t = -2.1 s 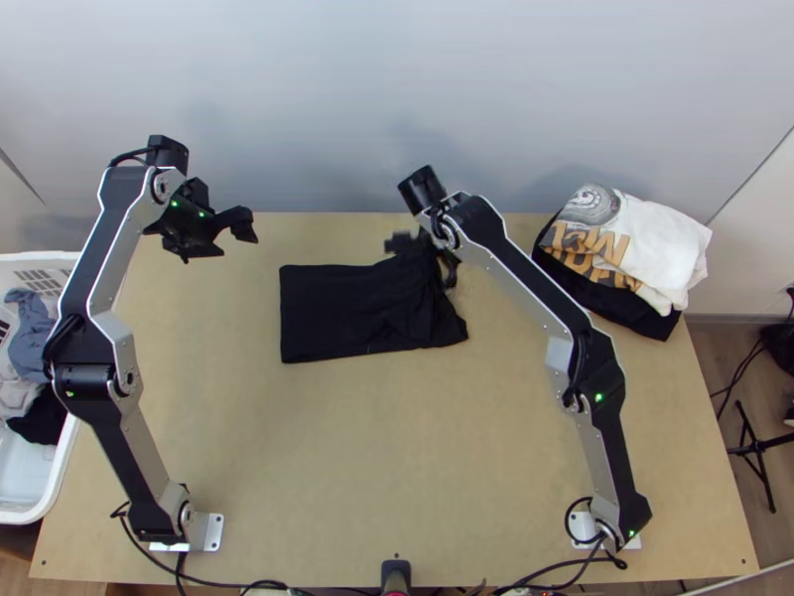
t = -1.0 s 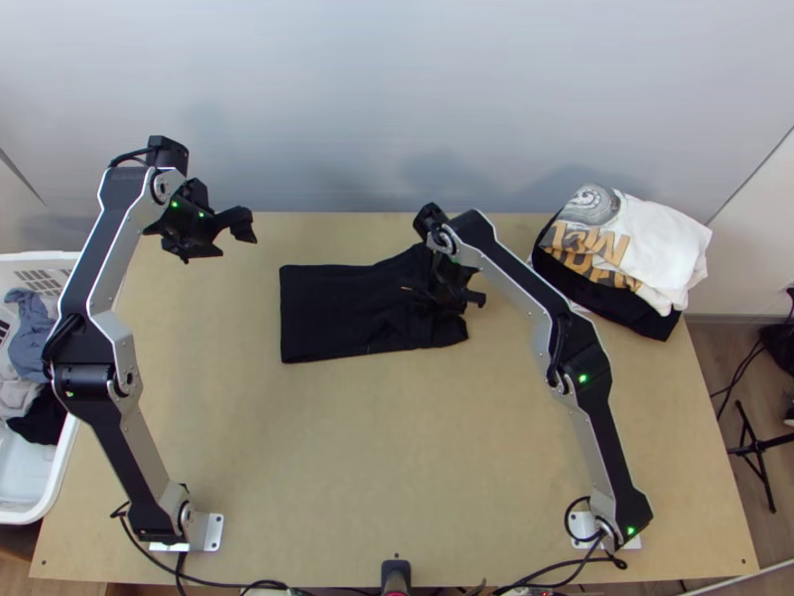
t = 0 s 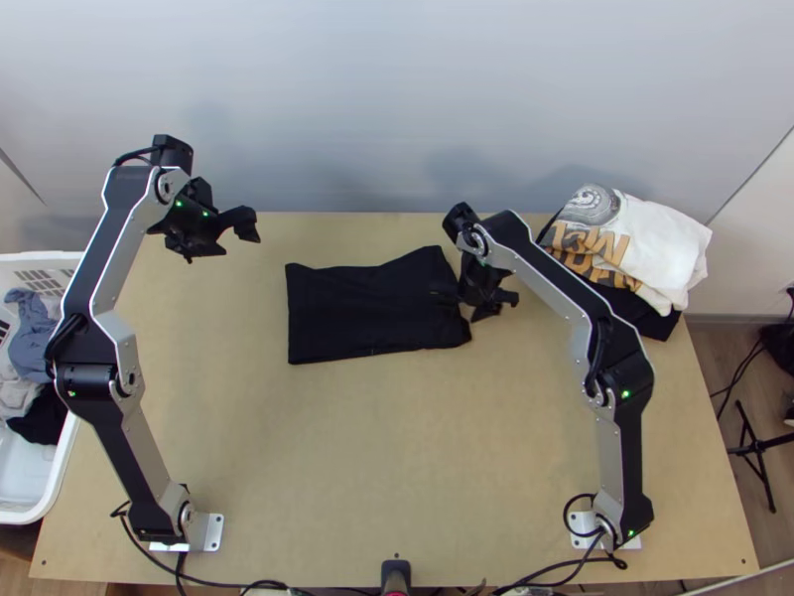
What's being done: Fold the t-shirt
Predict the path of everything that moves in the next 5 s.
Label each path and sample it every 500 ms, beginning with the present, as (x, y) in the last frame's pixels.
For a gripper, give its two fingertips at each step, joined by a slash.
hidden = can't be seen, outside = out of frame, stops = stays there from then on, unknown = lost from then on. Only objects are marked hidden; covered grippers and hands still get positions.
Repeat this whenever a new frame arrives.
black t-shirt: (378, 307) (378, 307) (378, 307) (399, 292) (450, 256) (502, 220) (558, 174) (593, 156) (607, 175) (616, 195) (623, 209)
robot's right gripper: (447, 318)/(472, 322) (449, 273)/(485, 282) (442, 278)/(471, 288) (410, 304)/(439, 310) (409, 278)/(411, 279) (485, 194)/(487, 196) (581, 115)/(582, 118) (619, 105)/(620, 109) (638, 136)/(640, 138) (660, 180)/(662, 182) (669, 208)/(672, 209)

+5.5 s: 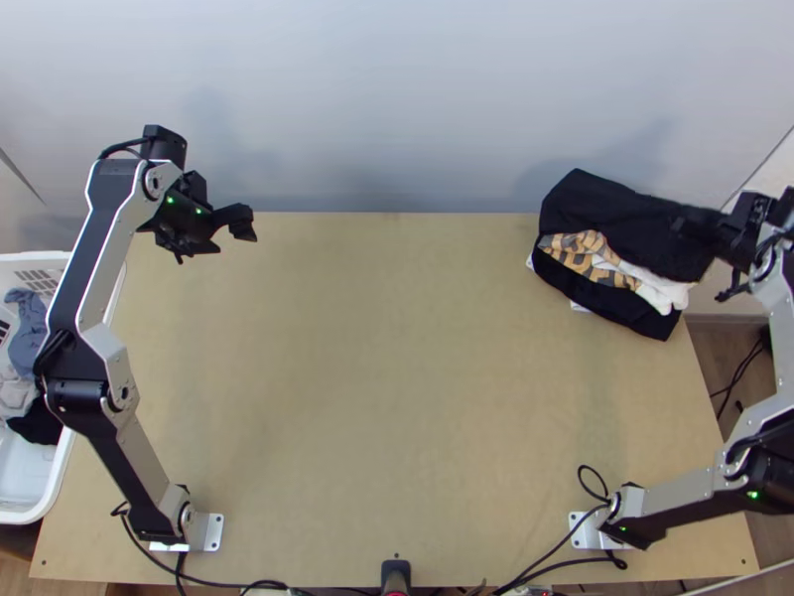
black t-shirt: (630, 223) (631, 226) (633, 229) (633, 228) (633, 230) (635, 234) (636, 236) stops
robot's left gripper: (218, 252)/(257, 241) (213, 249)/(252, 238) (209, 248)/(249, 237) (208, 249)/(247, 237) (210, 244)/(249, 232) (210, 244)/(249, 232) (207, 243)/(246, 231) (199, 238)/(240, 225) (185, 226)/(226, 211) (101, 175)/(154, 159) (13, 271)/(75, 252)
robot's right gripper: (669, 215)/(710, 226) (743, 221)/outside (666, 180)/(716, 196) (620, 209)/(659, 227) (654, 178)/(699, 193) (665, 219)/(701, 242) (667, 165)/(710, 185) (594, 193)/(635, 201) (604, 194)/(651, 193) (723, 99)/outside (761, 261)/outside

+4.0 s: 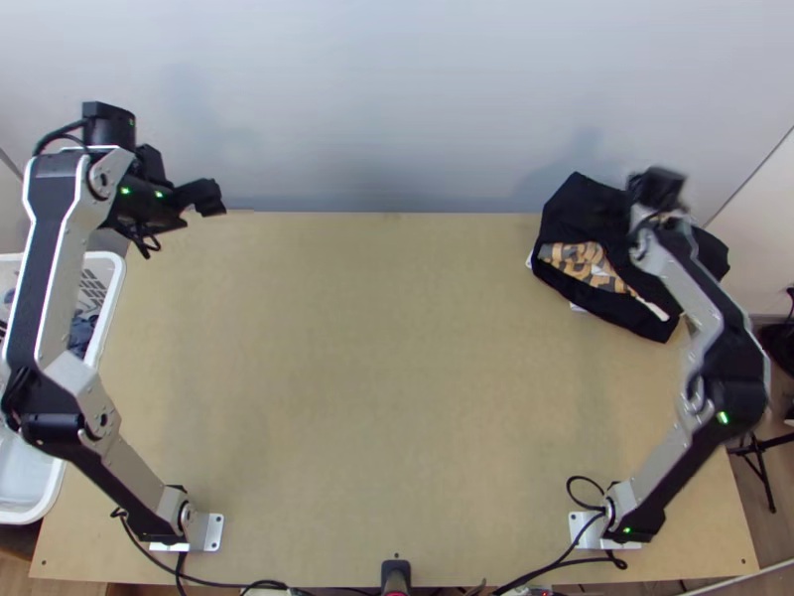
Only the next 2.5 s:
robot's left gripper: (185, 226)/(226, 211) (101, 175)/(154, 159) (13, 271)/(75, 252) (16, 366)/(79, 342) (92, 381)/(142, 360) (107, 384)/(155, 366)
robot's right gripper: (604, 194)/(651, 193) (723, 99)/outside (761, 261)/outside (662, 333)/(722, 334) (585, 350)/(629, 353) (576, 355)/(620, 358)

